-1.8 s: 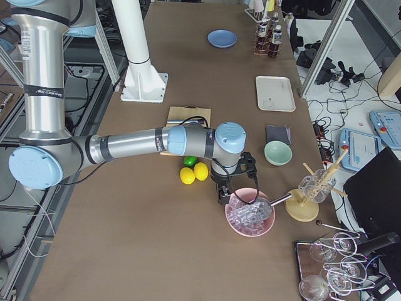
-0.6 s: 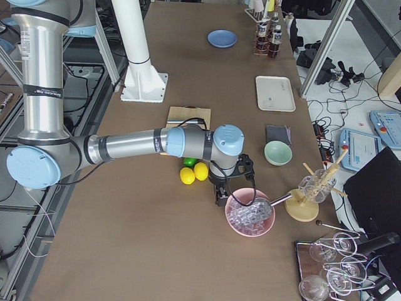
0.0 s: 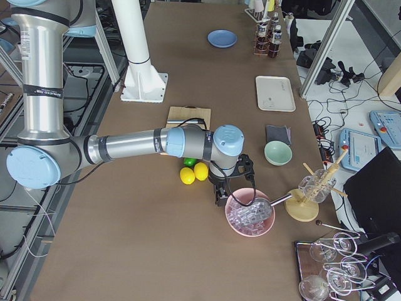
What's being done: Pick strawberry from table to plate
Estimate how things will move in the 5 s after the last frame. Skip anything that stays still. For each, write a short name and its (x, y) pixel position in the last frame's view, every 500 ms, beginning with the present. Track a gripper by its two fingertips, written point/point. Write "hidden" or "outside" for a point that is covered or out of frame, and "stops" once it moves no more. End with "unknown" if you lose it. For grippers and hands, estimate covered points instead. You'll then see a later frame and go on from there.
blue plate: (222, 38) (222, 38) (222, 38) (222, 38) (222, 38) (222, 38) (222, 38) (222, 38) (226, 42) (230, 45) (229, 56)
robot's left gripper: outside outside outside (216, 9)/(215, 13) (222, 19)/(221, 23) (222, 26)/(222, 30) (221, 30)/(221, 34) (221, 33)/(221, 33) (223, 33)/(223, 34) (227, 37)/(227, 37) (225, 50)/(225, 50)
robot's right gripper: (212, 181)/(218, 202) (212, 181)/(217, 203) (210, 181)/(216, 202) (209, 180)/(215, 201) (208, 177)/(213, 199) (206, 177)/(211, 199) (205, 175)/(209, 196) (206, 169)/(208, 191) (205, 161)/(205, 182) (208, 155)/(208, 177) (212, 162)/(216, 182)

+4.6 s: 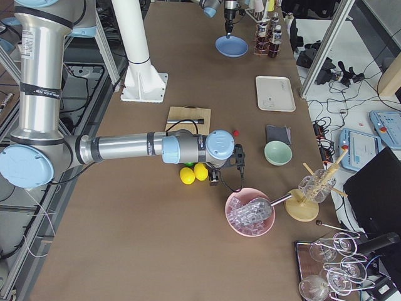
blue plate: (231, 46) (228, 60) (225, 74) (222, 82) (220, 85) stops
red strawberry: (236, 133) hidden hidden hidden hidden hidden hidden (236, 133) (236, 133) (236, 130) (237, 121)
robot's left gripper: (227, 40)/(227, 40) (224, 54)/(224, 54) (219, 68)/(219, 68) (213, 75)/(214, 75) (213, 75)/(214, 76) (212, 70)/(216, 74) (213, 68)/(218, 73) (213, 64)/(219, 68) (213, 63)/(218, 67) (213, 63)/(218, 67) (213, 59)/(218, 63)
robot's right gripper: (209, 157)/(211, 178) (213, 163)/(218, 182) (214, 160)/(220, 177) (217, 151)/(224, 167) (221, 142)/(227, 157) (230, 125)/(237, 138) (238, 122)/(243, 133) (235, 128)/(240, 139) (234, 129)/(238, 138) (236, 132)/(238, 137) (236, 119)/(238, 124)

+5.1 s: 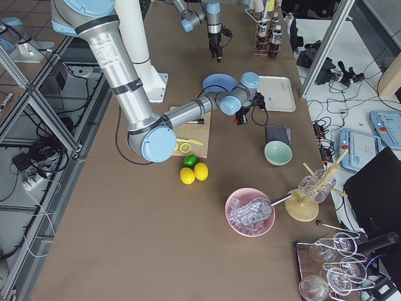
red strawberry: (237, 120) (225, 102) (214, 85) (215, 85) stops
robot's left gripper: (213, 58)/(218, 61) (215, 40)/(218, 44) (218, 27)/(219, 31) (218, 23)/(219, 28) (218, 23)/(219, 27) (218, 20)/(220, 24) (217, 13)/(217, 17) (215, 5)/(215, 9) outside outside outside
robot's right gripper: (235, 117)/(237, 121) (223, 94)/(224, 98) (215, 85)/(215, 88) (217, 85)/(217, 89) (220, 83)/(220, 90) (225, 74)/(224, 85) (231, 95)/(233, 108) (234, 138)/(238, 155) (227, 176)/(232, 198) (220, 189)/(225, 211) (219, 186)/(223, 209)

